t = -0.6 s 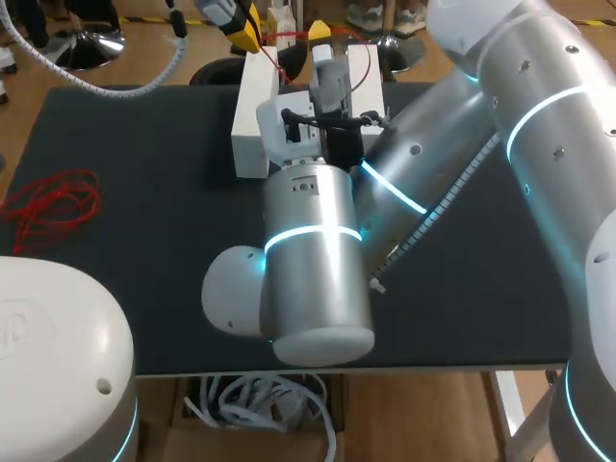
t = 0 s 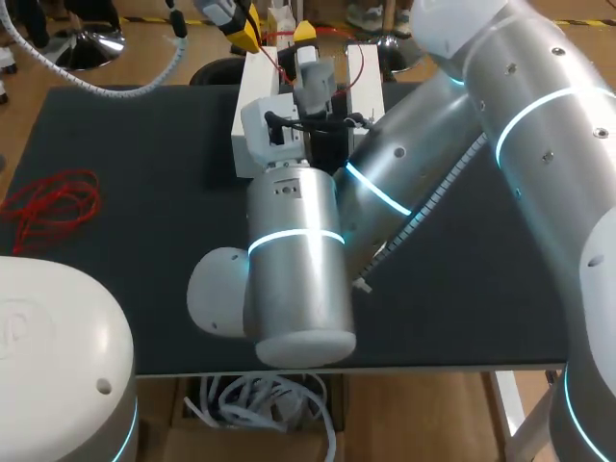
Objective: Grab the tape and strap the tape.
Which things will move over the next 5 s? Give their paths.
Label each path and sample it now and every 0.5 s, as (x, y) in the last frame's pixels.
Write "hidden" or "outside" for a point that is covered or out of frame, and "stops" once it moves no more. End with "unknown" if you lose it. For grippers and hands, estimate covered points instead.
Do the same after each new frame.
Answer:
robot's right gripper: (309, 34) (302, 32) (308, 40) (302, 39) (305, 46) (297, 44) (301, 31) (301, 20) (295, 16) (312, 30) (305, 33)

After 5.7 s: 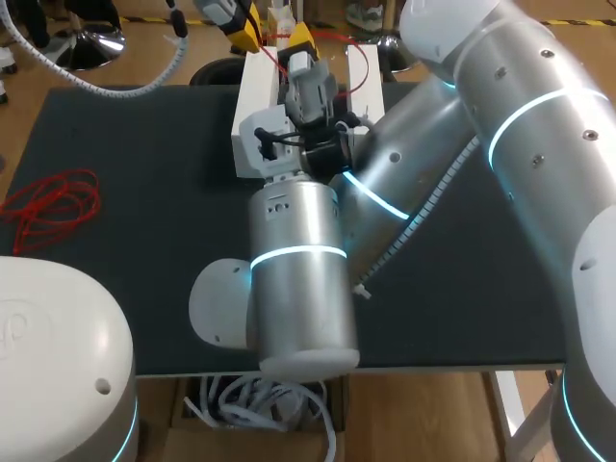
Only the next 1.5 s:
short red wire loop: (318, 62) (313, 61) (290, 57) (246, 66)
robot's left gripper: (255, 39) (255, 39) (236, 36) (200, 44)

